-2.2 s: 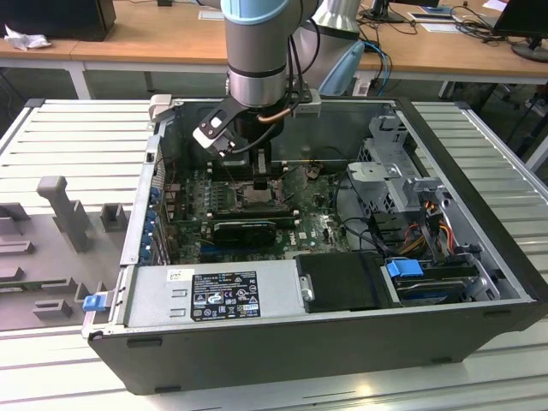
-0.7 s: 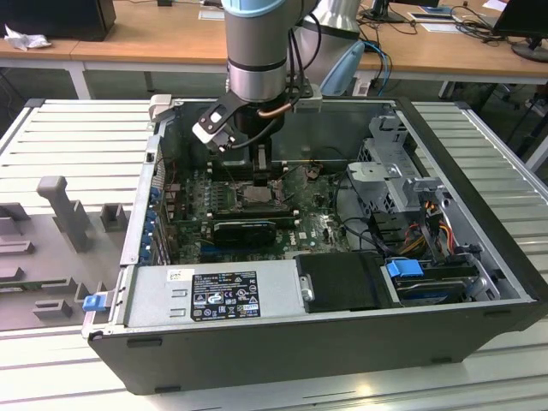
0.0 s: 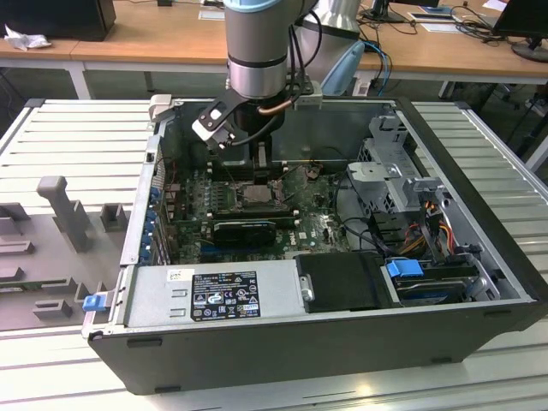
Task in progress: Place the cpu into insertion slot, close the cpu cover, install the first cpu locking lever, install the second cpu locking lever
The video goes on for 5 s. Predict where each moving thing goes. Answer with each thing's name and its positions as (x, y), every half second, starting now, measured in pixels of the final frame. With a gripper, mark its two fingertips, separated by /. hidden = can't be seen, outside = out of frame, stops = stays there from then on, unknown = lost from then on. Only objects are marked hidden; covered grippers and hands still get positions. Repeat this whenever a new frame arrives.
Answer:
gripper: (261, 194)/(261, 193) (261, 191)/(261, 191) (261, 188)/(261, 188) (262, 185)/(262, 185) (263, 182)/(263, 182) (264, 179)/(264, 179) (264, 176)/(264, 176) (266, 175)/(266, 175) (267, 173)/(267, 172) (270, 172)/(270, 171) (275, 170)/(274, 170)

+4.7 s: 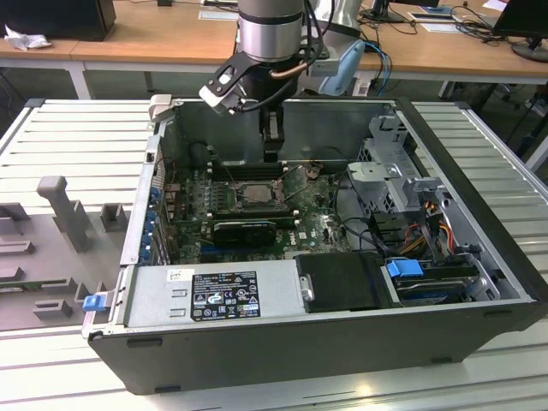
gripper: (271, 171)/(270, 171) (277, 170)/(277, 170) (283, 170)/(283, 170) (292, 170)/(292, 169) (299, 169)/(299, 169) (309, 169)/(309, 169) (312, 170)/(312, 169) (318, 173)/(318, 173) (321, 179)/(321, 178) (321, 183)/(320, 183) (319, 188)/(319, 187)

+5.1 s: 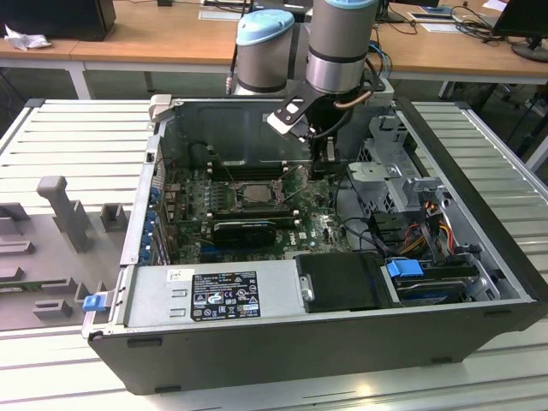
metal CPU socket cover: (293, 182) (291, 181) (289, 180) (288, 180) (287, 180) (286, 180) (285, 179) (283, 179) (281, 179) (279, 179) (264, 190)
gripper: (318, 188)/(318, 187) (313, 188)/(313, 188) (310, 188)/(310, 188) (307, 188)/(307, 188) (306, 189)/(306, 188) (304, 189)/(304, 188) (303, 189)/(303, 188) (300, 189)/(300, 189) (297, 189)/(297, 189) (292, 189)/(292, 189) (287, 189)/(287, 189)

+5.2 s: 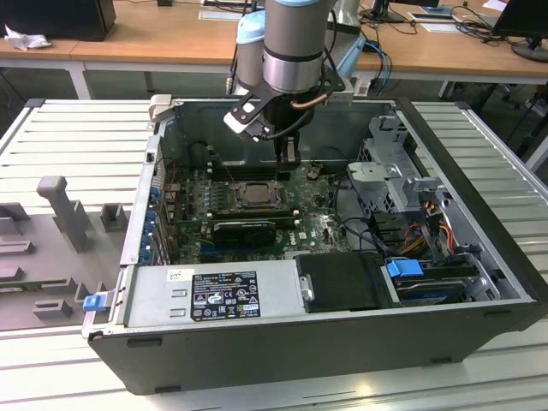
gripper: (284, 189)/(284, 189) (280, 189)/(280, 189) (277, 194)/(277, 194) (269, 196)/(269, 195) (262, 196)/(262, 196) (259, 196)/(259, 196) (257, 196)/(257, 196) (257, 195)/(257, 195) (257, 194)/(257, 194) stops

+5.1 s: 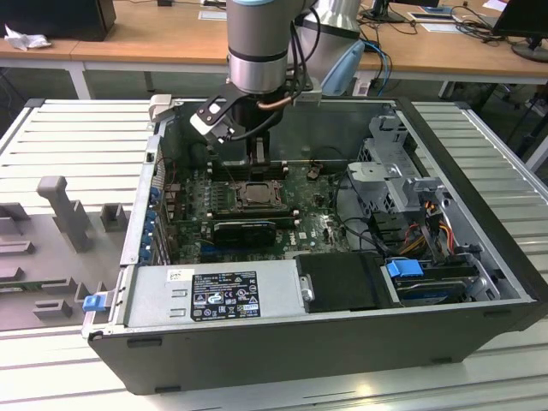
gripper: (257, 191)/(257, 190) (257, 190)/(257, 190) (257, 189)/(257, 189) (257, 187)/(257, 187) (257, 182)/(257, 181) (258, 173)/(258, 173) (258, 168)/(258, 167) stops

